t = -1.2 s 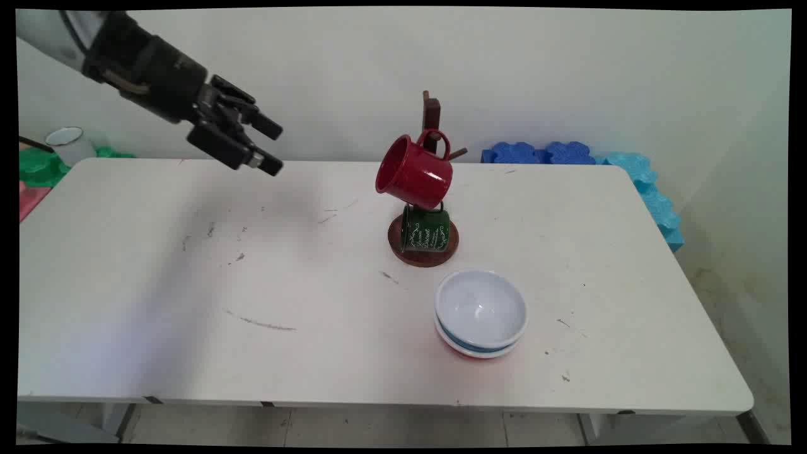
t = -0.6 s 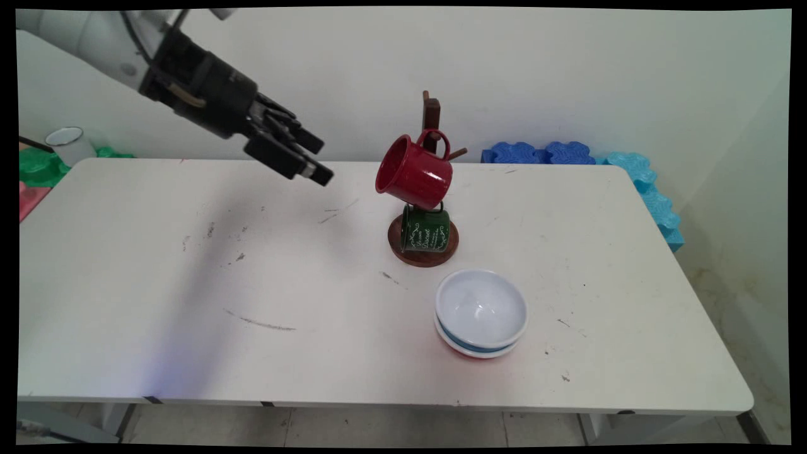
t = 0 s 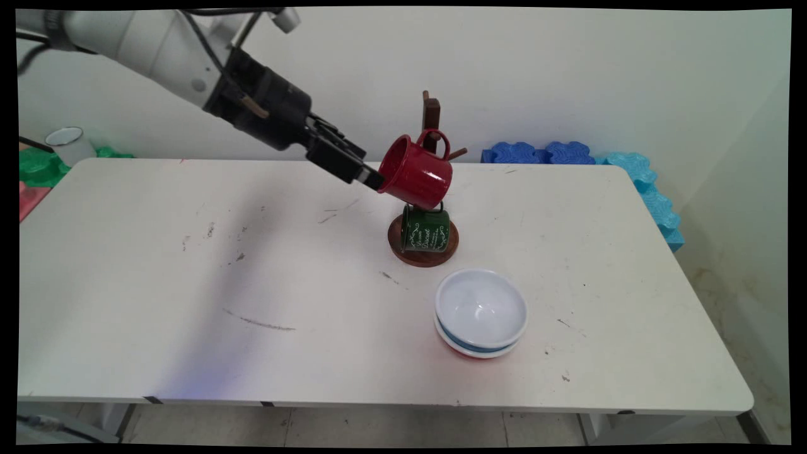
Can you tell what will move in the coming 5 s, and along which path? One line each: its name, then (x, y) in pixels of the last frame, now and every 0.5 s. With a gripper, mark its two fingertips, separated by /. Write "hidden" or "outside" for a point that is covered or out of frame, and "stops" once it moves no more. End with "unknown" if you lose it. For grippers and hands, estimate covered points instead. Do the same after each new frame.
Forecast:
red mug: (415, 172) (415, 172) (415, 172) (415, 172) (419, 174) (422, 172) (425, 169) (429, 172) (428, 178) (414, 176) (379, 168)
black robot gripper: (381, 184)/(363, 156) (405, 188)/(387, 161) (419, 190)/(399, 164) (427, 190)/(407, 167) (422, 184)/(415, 175) (423, 182)/(418, 175) (425, 180)/(420, 174) (425, 183)/(420, 177) (420, 189)/(415, 183) (404, 189)/(400, 182) (366, 181)/(363, 175)

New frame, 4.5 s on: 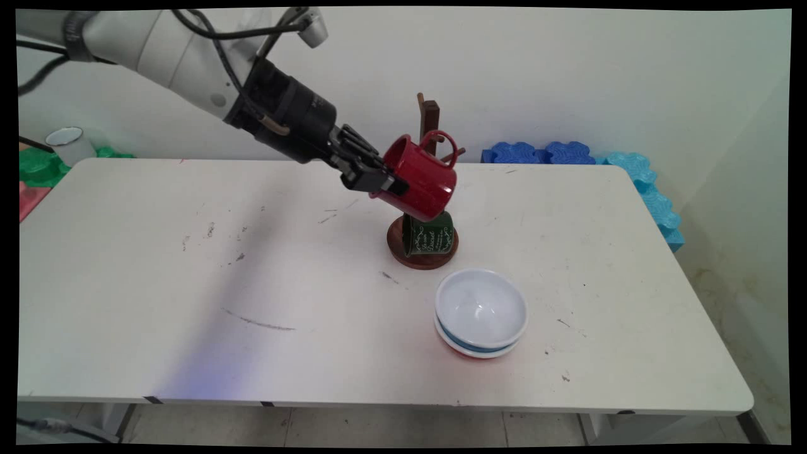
red mug: (416, 177) (381, 169) (346, 161) (322, 154) (306, 148) (308, 153) (316, 165) (323, 175) (329, 185) (333, 192) (334, 195)
black robot gripper: (406, 189)/(402, 183) (368, 182)/(365, 176) (330, 174)/(329, 168) (306, 169)/(305, 162) (291, 164)/(291, 158) (293, 170)/(294, 164) (301, 181)/(303, 175) (310, 192)/(311, 185) (317, 201)/(319, 195) (321, 208)/(323, 202) (323, 212)/(324, 206)

